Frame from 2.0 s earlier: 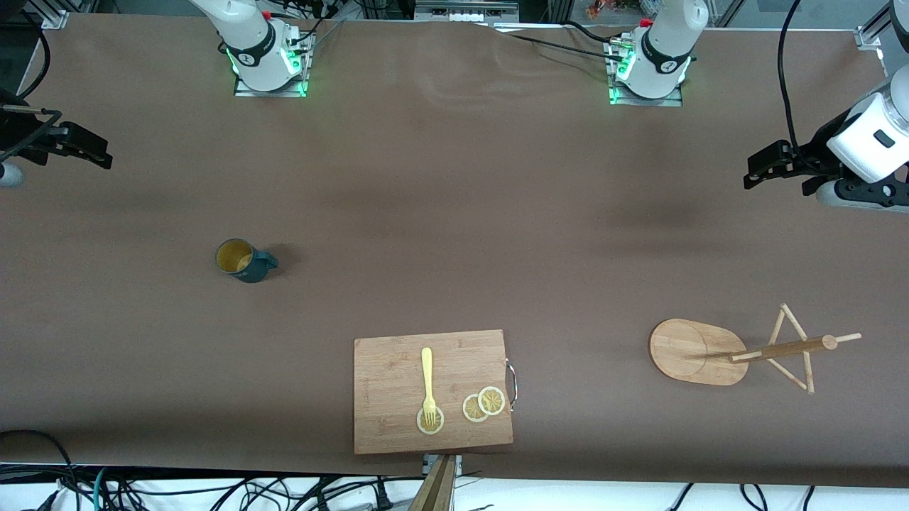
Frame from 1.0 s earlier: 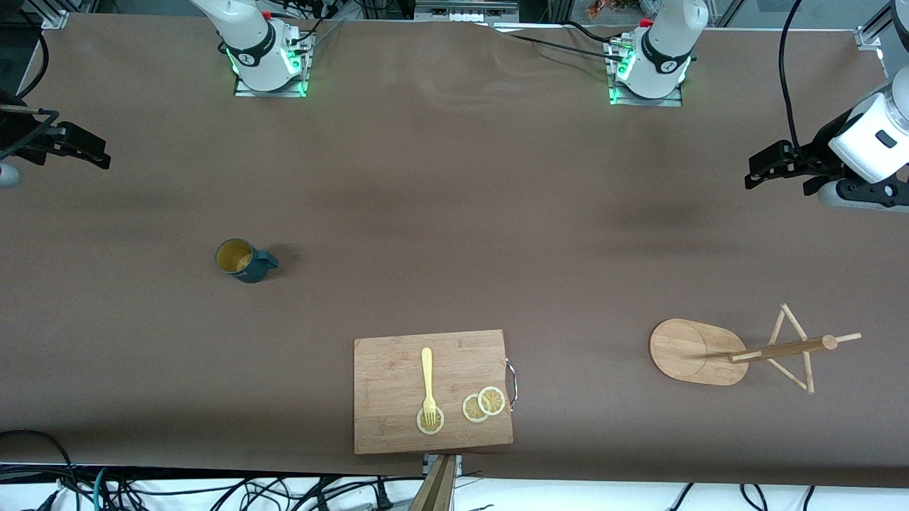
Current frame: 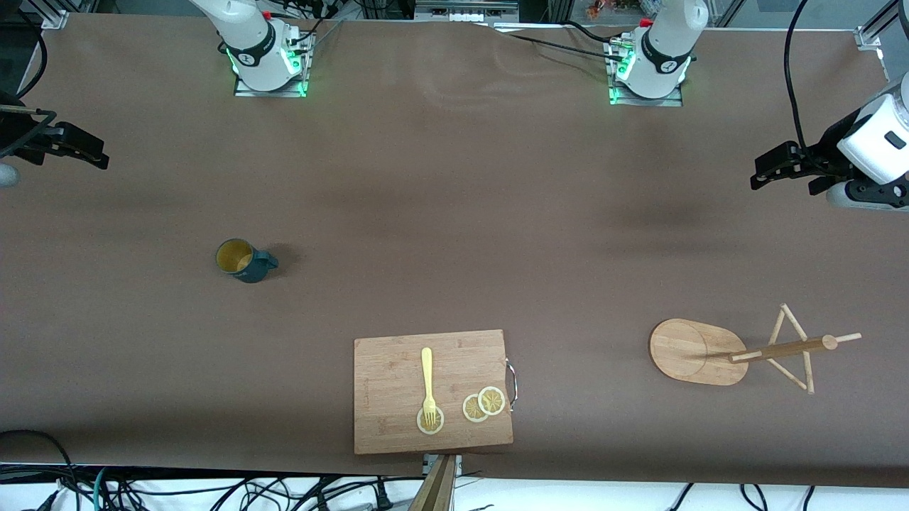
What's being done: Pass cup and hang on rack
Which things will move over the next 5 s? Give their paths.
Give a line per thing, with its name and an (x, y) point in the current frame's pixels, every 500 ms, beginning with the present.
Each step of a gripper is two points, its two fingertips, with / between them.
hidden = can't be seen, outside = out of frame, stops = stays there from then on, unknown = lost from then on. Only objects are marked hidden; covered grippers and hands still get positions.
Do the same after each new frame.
robot's right gripper: (44, 159)/(103, 163) (43, 159)/(102, 163) (43, 159)/(102, 163) (43, 160)/(102, 164) (48, 170)/(106, 174) (94, 206)/(147, 207) (143, 240)/(190, 239) (176, 257)/(218, 256) (189, 253)/(229, 253) (200, 249)/(238, 250) (200, 249)/(235, 251)

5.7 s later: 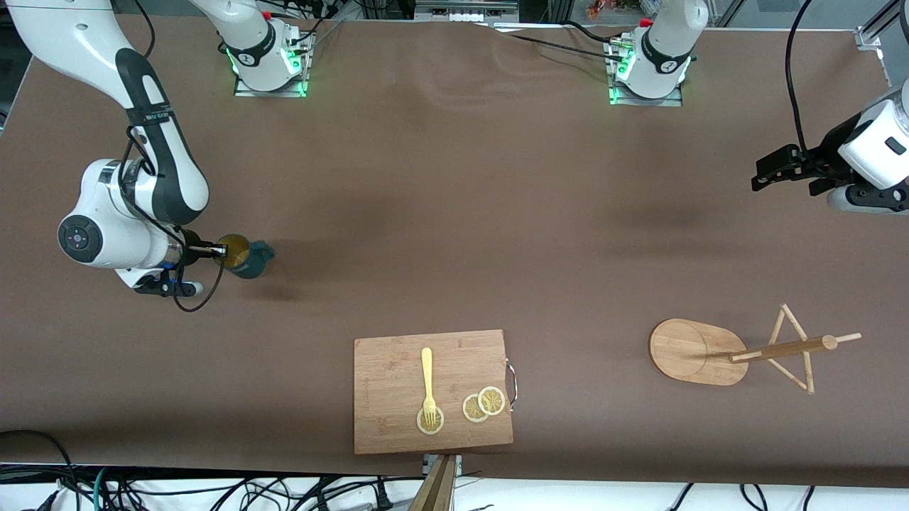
teal mug with yellow interior: (243, 257) (289, 263) (334, 270) (398, 257) (466, 240) (534, 223) (538, 209) stops
robot's left gripper: (755, 185)/(808, 189) (756, 185)/(809, 189) (756, 185)/(809, 189) (756, 185)/(809, 190) (765, 199)/(818, 202) (785, 207)/(837, 208) (783, 202)/(835, 203) (745, 187)/(797, 194) (755, 187)/(809, 193) (759, 183)/(813, 188) (728, 189)/(780, 197)
robot's right gripper: (218, 251)/(222, 251) (230, 264)/(232, 264) (301, 265)/(303, 266) (412, 252)/(414, 253) (484, 237)/(486, 238) (517, 210)/(519, 210) (523, 198)/(525, 199) (518, 192)/(537, 199) (490, 191)/(529, 204) (404, 219)/(448, 224) (306, 240)/(356, 237)

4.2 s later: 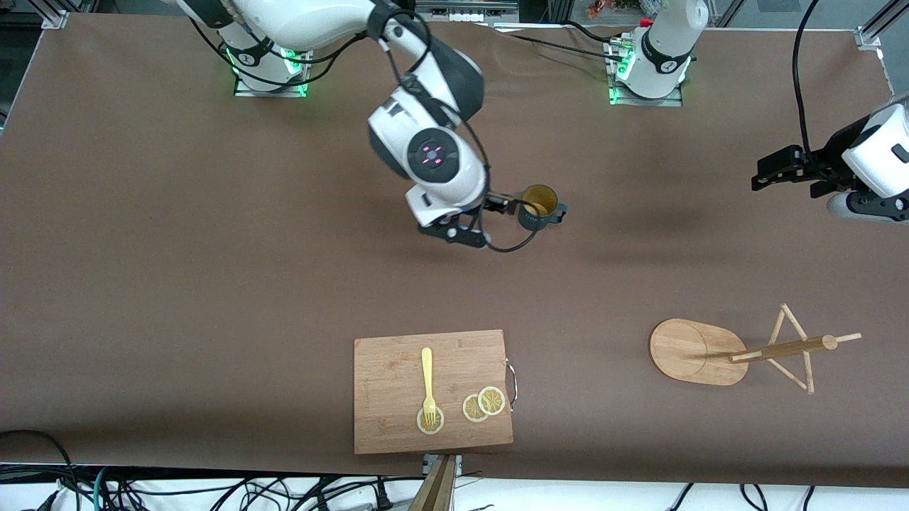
robot's left gripper: (755, 184)/(809, 191) (750, 181)/(804, 188) (721, 196)/(771, 204) (704, 188)/(748, 209) (678, 208)/(707, 241) (638, 209)/(652, 247) (601, 209)/(606, 247) (575, 198)/(574, 234) (554, 194)/(552, 229) (546, 199)/(545, 214) (545, 201)/(545, 209)
robot's right gripper: (460, 200)/(501, 210) (365, 229)/(411, 230) (260, 249)/(311, 243) (165, 245)/(220, 238) (78, 218)/(135, 216) (19, 178)/(79, 180) (4, 148)/(65, 152) (10, 152)/(72, 154) (22, 160)/(83, 160) stops

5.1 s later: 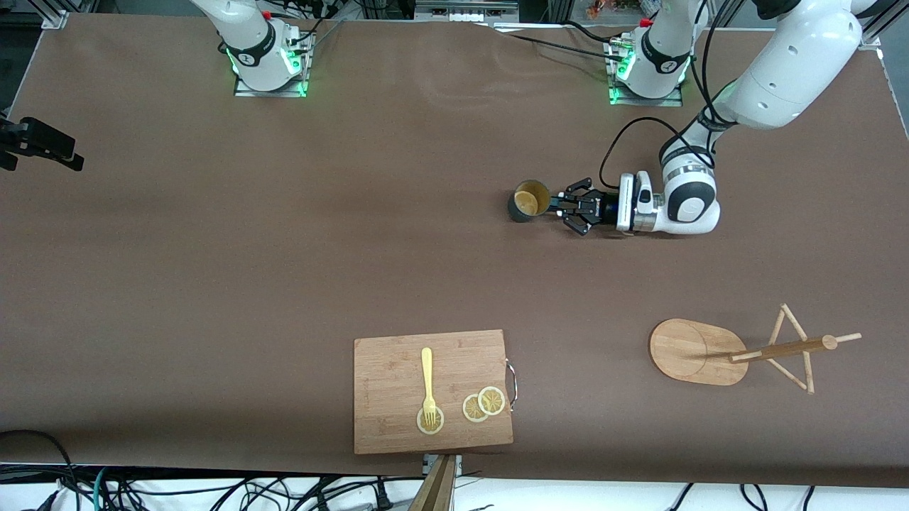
teal mug with yellow interior: (530, 202) (581, 209) (641, 211) (706, 218) (744, 243) (758, 261) (780, 280) (791, 303) (790, 309) (785, 314) (778, 317)
robot's left gripper: (546, 201)/(545, 209) (584, 210)/(583, 219) (655, 203)/(654, 212) (721, 207)/(719, 215) (772, 235)/(768, 239) (772, 252)/(768, 255) (806, 272)/(800, 273) (816, 292)/(808, 290) (805, 298)/(797, 295) (812, 305)/(803, 301) (807, 312)/(797, 305)
robot's right gripper: (17, 164)/(78, 165) (15, 165)/(77, 166) (14, 165)/(76, 166) (13, 165)/(74, 167) (14, 168)/(76, 169) (10, 171)/(72, 173) (4, 174)/(66, 173) (1, 175)/(63, 174) stops

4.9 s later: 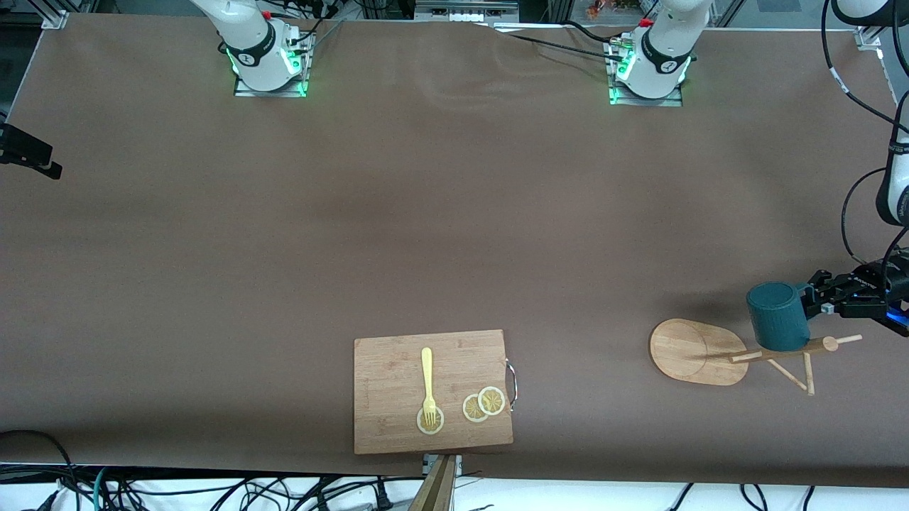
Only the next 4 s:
robot's left gripper: (805, 311)/(796, 305) (832, 320)/(799, 299) (831, 297)/(817, 274) (794, 253)/(826, 240) (705, 222)/(753, 223) (654, 225)/(702, 234) (698, 210)/(747, 227) (726, 214)/(778, 231) (733, 196)/(786, 204)

